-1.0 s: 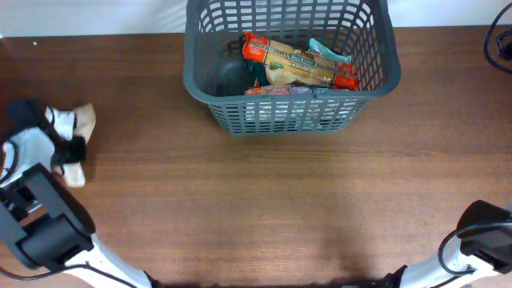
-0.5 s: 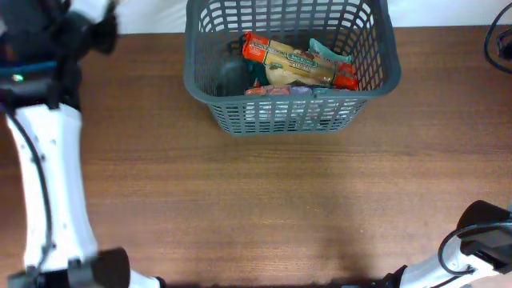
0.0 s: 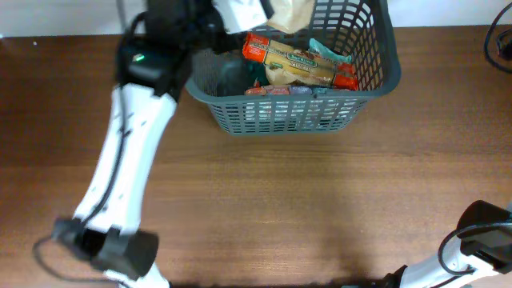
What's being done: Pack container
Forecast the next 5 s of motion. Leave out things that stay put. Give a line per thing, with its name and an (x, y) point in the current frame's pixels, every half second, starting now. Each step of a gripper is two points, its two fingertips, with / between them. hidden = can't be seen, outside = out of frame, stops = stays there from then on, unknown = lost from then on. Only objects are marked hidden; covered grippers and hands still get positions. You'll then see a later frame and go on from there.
beige crumpled bag: (290, 8) (301, 38) (308, 61) stops
robot's left gripper: outside/(253, 1) (276, 41)/(281, 54) (258, 7)/(281, 46) outside/(157, 21) outside/(62, 62) stops
robot's right gripper: (499, 38)/outside (499, 38)/outside (499, 38)/outside (499, 38)/outside (499, 38)/outside (494, 37)/outside (434, 27)/(491, 26) (397, 109)/(455, 100) (389, 156)/(440, 157) (383, 169)/(431, 171) (379, 174)/(423, 177)

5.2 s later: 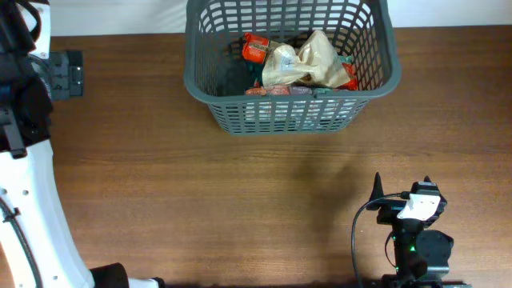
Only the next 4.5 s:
robot's left gripper: outside/(63, 62) outside/(63, 62) outside/(65, 64) outside/(150, 24) (116, 64)/(175, 80) (108, 143)/(163, 146) (106, 168)/(158, 164) (113, 170)/(163, 167) (128, 180)/(173, 179) (128, 180)/(173, 179)

